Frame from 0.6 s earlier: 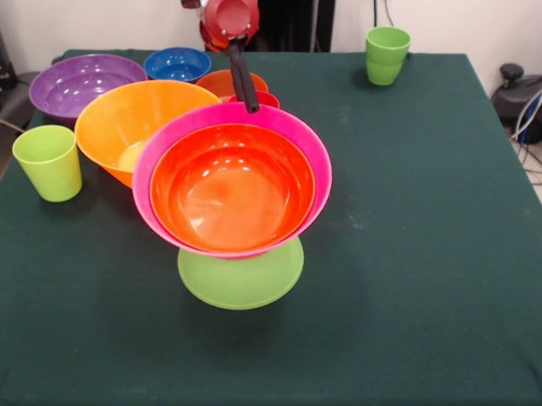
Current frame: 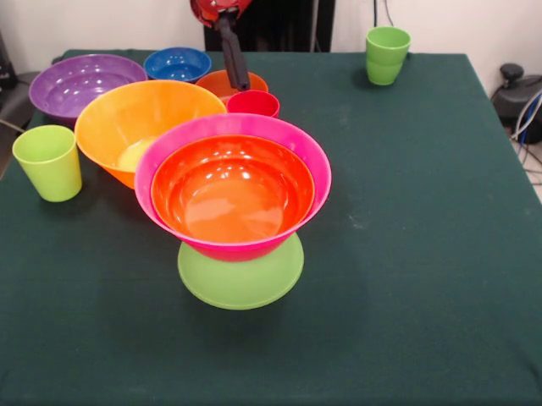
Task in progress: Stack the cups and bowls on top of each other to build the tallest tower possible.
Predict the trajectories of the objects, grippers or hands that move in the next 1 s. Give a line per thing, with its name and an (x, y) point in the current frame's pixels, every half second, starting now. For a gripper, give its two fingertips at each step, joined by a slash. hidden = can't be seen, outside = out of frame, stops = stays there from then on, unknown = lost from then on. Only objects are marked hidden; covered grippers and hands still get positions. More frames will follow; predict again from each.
gripper: (240, 84)/(235, 84) (243, 80)/(238, 81) (263, 40)/(255, 42)

